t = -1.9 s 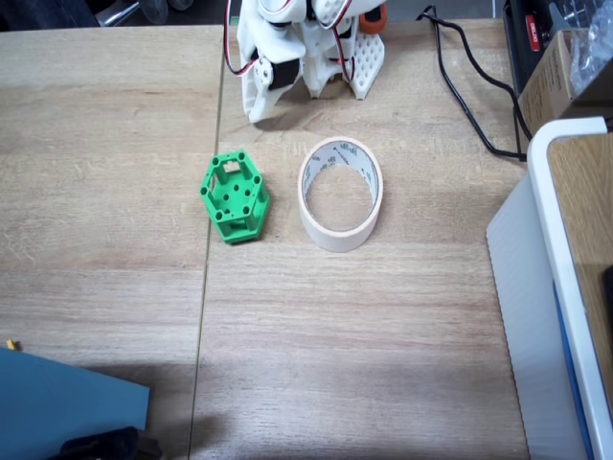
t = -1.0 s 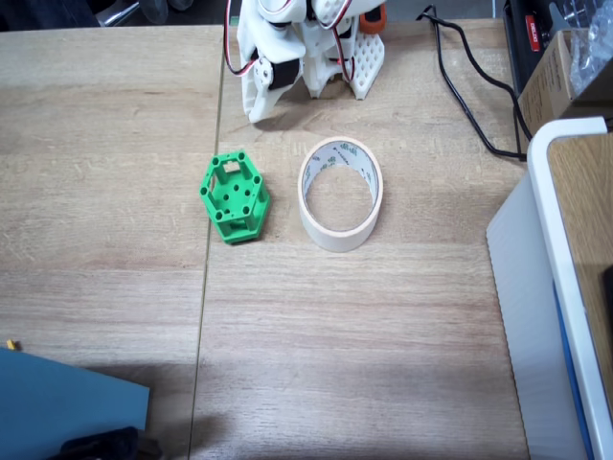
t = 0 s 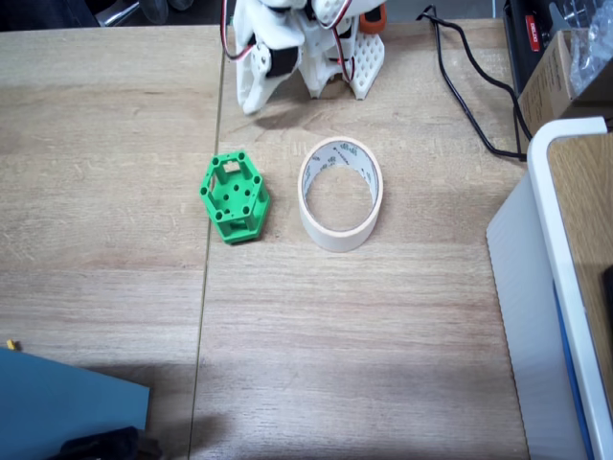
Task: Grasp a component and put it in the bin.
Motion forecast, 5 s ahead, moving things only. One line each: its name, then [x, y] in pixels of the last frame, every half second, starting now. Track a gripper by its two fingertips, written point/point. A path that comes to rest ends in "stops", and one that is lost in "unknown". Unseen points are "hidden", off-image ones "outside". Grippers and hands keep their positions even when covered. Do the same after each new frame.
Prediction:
gripper: [249, 108]/[249, 108] [218, 73]/[218, 73] [211, 89]/[212, 89] [201, 108]/[217, 120] [187, 127]/[210, 144] [182, 159]/[205, 174] [187, 188]/[212, 200] [184, 164]/[208, 178] [192, 163]/[215, 176] [207, 176]/[230, 187] [218, 182]/[241, 192]

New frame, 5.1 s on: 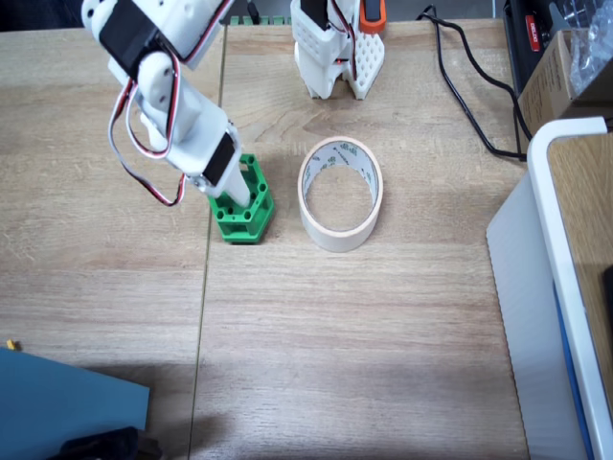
green hexagonal plastic component: [240, 198] [240, 198] [240, 198] [212, 187] [204, 176] [258, 197] [300, 188] [336, 181] [347, 178] [350, 175] [344, 182]
gripper: [219, 182]/[241, 192] [221, 182]/[236, 189] [221, 182]/[221, 182] [206, 177]/[206, 177] [190, 152]/[190, 152] [262, 183]/[262, 183] [328, 173]/[328, 173] [330, 160]/[330, 160] [344, 158]/[344, 158] [349, 154]/[349, 154] [349, 152]/[351, 151]

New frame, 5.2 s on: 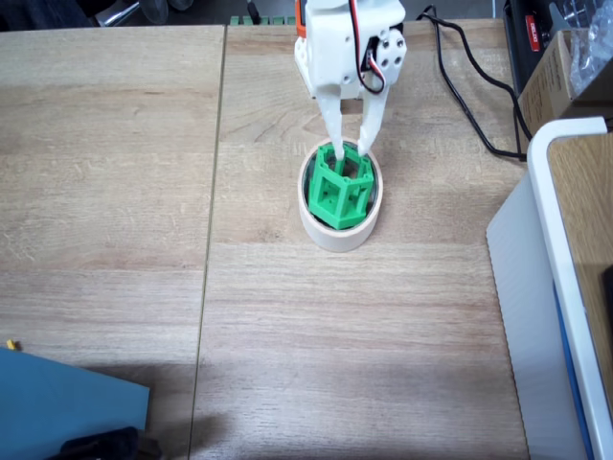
gripper: [349, 153]/[357, 150] [348, 148]/[368, 142] [281, 137]/[296, 140] [216, 84]/[218, 86] [228, 86]/[228, 86] [196, 107]/[196, 107] [197, 109]/[197, 109] [212, 120]/[212, 120] [252, 113]/[252, 113] stops

